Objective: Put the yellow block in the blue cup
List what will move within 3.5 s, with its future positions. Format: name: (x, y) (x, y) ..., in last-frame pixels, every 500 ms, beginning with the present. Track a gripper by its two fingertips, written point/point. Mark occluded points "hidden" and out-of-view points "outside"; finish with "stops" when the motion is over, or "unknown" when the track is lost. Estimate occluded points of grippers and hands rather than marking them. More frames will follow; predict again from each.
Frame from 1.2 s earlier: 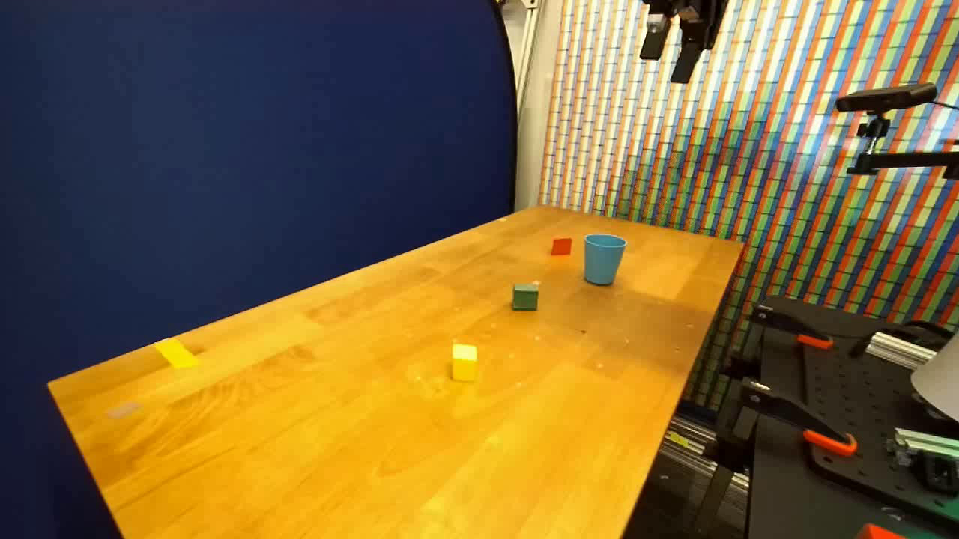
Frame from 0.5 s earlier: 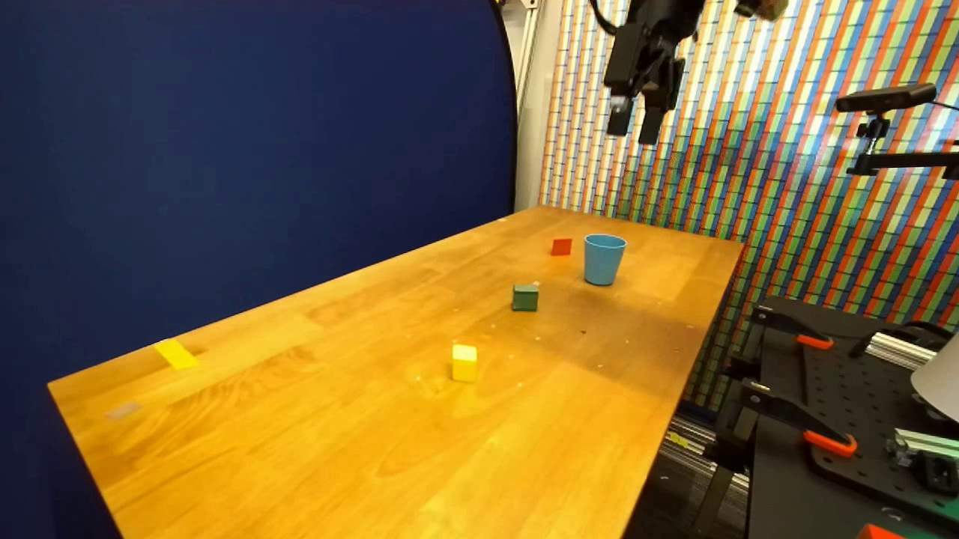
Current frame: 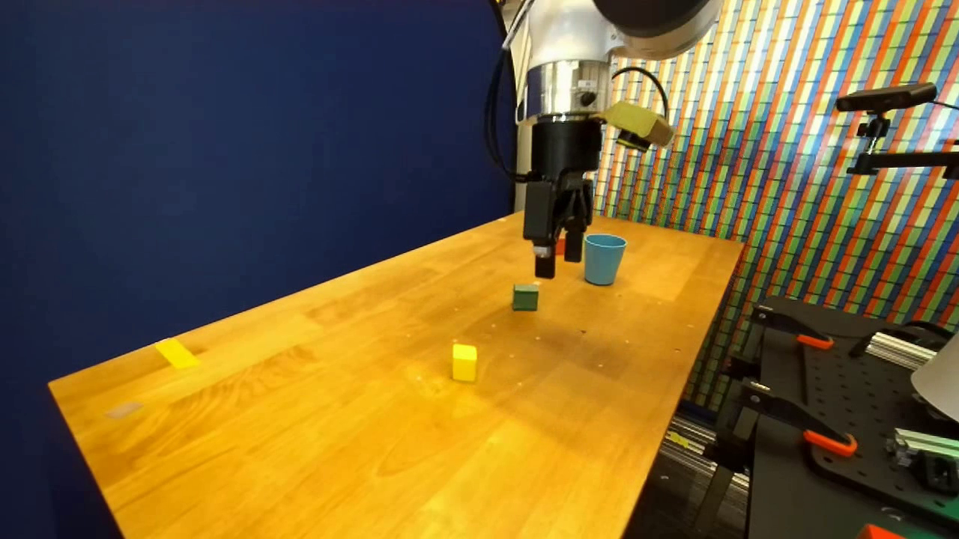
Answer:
yellow block: (465, 362) (465, 362) (465, 362) (474, 354) (496, 329) (558, 249) (604, 196) (616, 205)
robot gripper: (545, 275)/(572, 260) (497, 323)/(527, 302) (466, 358)/(499, 333) (465, 363)/(490, 343) (487, 339)/(499, 328) (548, 256)/(559, 252) (595, 202)/(604, 202) (607, 211)/(617, 211)

